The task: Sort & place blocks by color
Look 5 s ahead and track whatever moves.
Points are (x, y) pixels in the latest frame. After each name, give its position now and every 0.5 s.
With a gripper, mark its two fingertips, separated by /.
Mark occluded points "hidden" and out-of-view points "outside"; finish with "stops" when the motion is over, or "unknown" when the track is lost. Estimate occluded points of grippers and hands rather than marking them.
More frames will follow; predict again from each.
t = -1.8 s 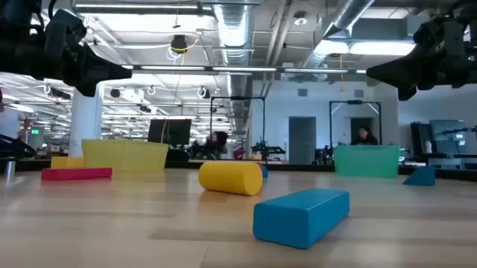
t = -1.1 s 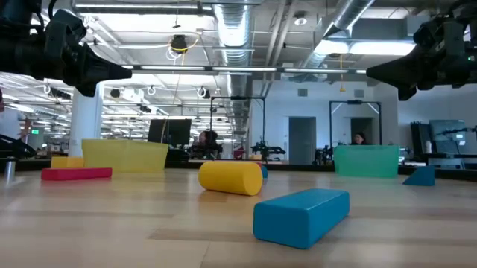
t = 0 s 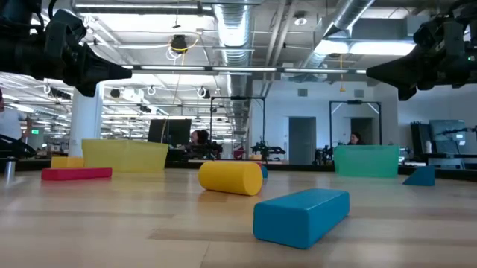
robot's left gripper: (131, 77)/(131, 76) (132, 77)/(132, 76) (130, 81)/(131, 80) (131, 65)/(131, 64) (134, 61)/(135, 59) (130, 80)/(131, 79) (125, 68)/(128, 67) (131, 62)/(134, 60) (131, 61)/(134, 59) (130, 51)/(133, 49) (132, 42)/(135, 39)
robot's right gripper: (367, 75)/(367, 76) (367, 75)/(367, 76) (367, 75)/(367, 75) (365, 83)/(365, 84) (355, 94)/(358, 102) (351, 116)/(356, 124) (353, 114)/(360, 121) (371, 129)/(380, 132) (409, 158)/(418, 163) (432, 187)/(443, 187) (416, 184)/(426, 183)

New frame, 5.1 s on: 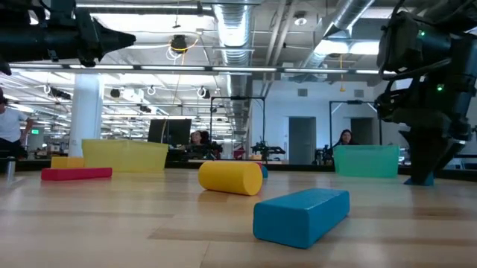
blue triangular block: (422, 176) (391, 165) (308, 96) (297, 71) (296, 63) (281, 71) (267, 75) (260, 73) (243, 89) (192, 111) (143, 120)
robot's left gripper: (135, 45)/(137, 42) (146, 52)/(148, 48) (176, 65)/(181, 58) (245, 65)/(246, 47) (266, 95)/(268, 77) (272, 83)/(271, 67) (271, 79)/(267, 59) (270, 82)/(269, 72) (262, 97)/(263, 93) (180, 105)/(183, 106) (137, 127)/(141, 128)
robot's right gripper: (420, 185)/(428, 184) (381, 170)/(384, 171) (303, 100)/(304, 97) (292, 75)/(293, 71) (290, 66)/(290, 63) (282, 75)/(283, 70) (263, 84)/(265, 74) (258, 81)/(260, 69) (266, 86)/(271, 73) (276, 140)/(282, 135) (277, 149)/(280, 151)

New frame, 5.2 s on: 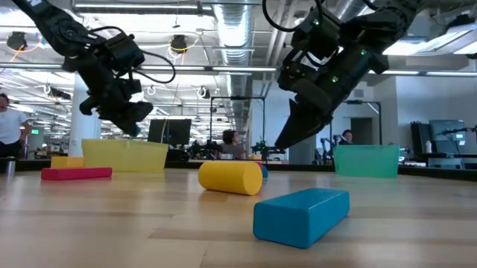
small blue block: (262, 171) (262, 171) hidden hidden hidden (265, 156) (267, 127) (282, 126) (297, 125) (307, 121) (296, 106)
robot's left gripper: (127, 133)/(133, 134) (142, 128)/(151, 129) (186, 97)/(193, 97) (193, 120)/(200, 122) (212, 135)/(218, 136) (228, 139)/(234, 137) (235, 134)/(240, 129) (226, 109)/(230, 105) (220, 114)/(224, 113) (208, 107)/(212, 107) (229, 86)/(231, 79)
robot's right gripper: (274, 146)/(277, 149) (267, 151)/(272, 151) (249, 158)/(259, 159) (251, 185)/(259, 181) (252, 185)/(255, 181) (266, 161)/(269, 153) (268, 130)/(271, 121) (280, 117)/(283, 110) (301, 130)/(304, 123) (309, 127)/(311, 121) (292, 103)/(296, 99)

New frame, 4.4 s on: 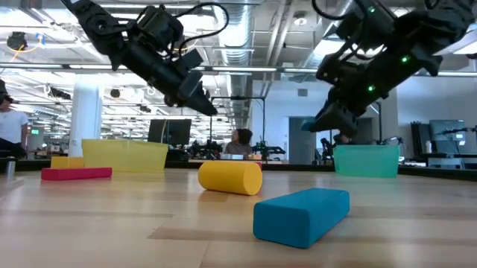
small blue block: (309, 124) (298, 109) (288, 93) (286, 92) (279, 75) (281, 71) (284, 73) (284, 80) (282, 94) (218, 86) (157, 109)
robot's left gripper: (211, 113)/(216, 113) (223, 86)/(225, 79) (248, 99)/(252, 91) (256, 87)/(260, 76) (262, 78)/(265, 57) (271, 78)/(274, 53) (302, 87)/(302, 61) (301, 81)/(301, 75) (291, 96)/(292, 91) (221, 90)/(222, 88) (155, 112)/(159, 113)
robot's right gripper: (309, 129)/(312, 123) (297, 110)/(300, 105) (288, 98)/(291, 93) (287, 97)/(290, 91) (280, 81)/(283, 74) (280, 75)/(283, 68) (285, 81)/(287, 73) (289, 84)/(291, 75) (292, 82)/(296, 71) (319, 79)/(326, 76) (317, 81)/(325, 81)

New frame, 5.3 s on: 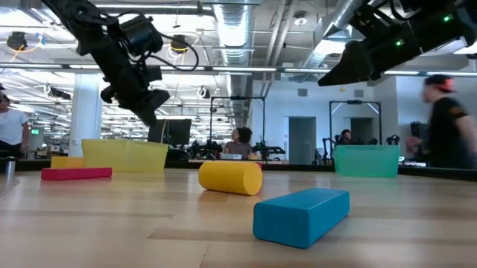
robot's left gripper: (149, 124)/(152, 126) (134, 148)/(140, 151) (138, 133)/(144, 137) (161, 114)/(166, 117) (176, 83)/(180, 81) (181, 82)/(182, 79) (165, 41)/(161, 36) (126, 29)/(116, 18) (106, 38)/(96, 27) outside (126, 21)/(120, 13)
robot's right gripper: (317, 83)/(325, 83) (317, 85)/(326, 85) (309, 98)/(312, 102) (303, 113)/(303, 116) (303, 115)/(303, 117) (288, 90)/(291, 96) (290, 60)/(292, 76) (253, 77)/(265, 96) (334, 107)/(305, 121) (343, 167)/(295, 167) (360, 262)/(306, 230)

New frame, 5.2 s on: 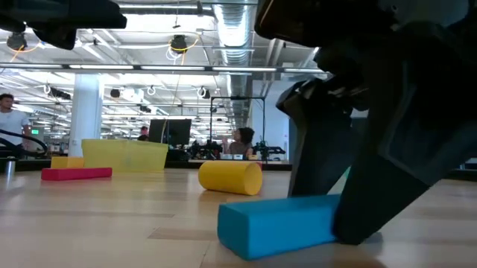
blue rectangular block: (290, 224) (263, 189) (254, 142) (243, 99) (223, 77) (200, 91) (135, 105) (103, 143) hidden hidden hidden
yellow cylinder block: (230, 178) (230, 178) (236, 174) (240, 170) stops
robot's left gripper: (126, 21)/(120, 13) (136, 46)/(130, 36) (174, 89)/(177, 68) (198, 92)/(204, 71) (209, 84)/(212, 65) (199, 92)/(200, 90) (121, 98)/(123, 98) (103, 126)/(108, 126) (122, 118)/(128, 118) (169, 63)/(171, 60) (192, 63)/(192, 57)
robot's right gripper: (349, 254)/(303, 225) (283, 196)/(281, 189) (271, 119)/(273, 114) (245, 107)/(248, 101) (226, 79)/(229, 73) (228, 95)/(239, 76) (274, 116)/(285, 101) (275, 156)/(283, 145) (248, 136)/(254, 130) (233, 110)/(245, 119) (236, 130)/(250, 140)

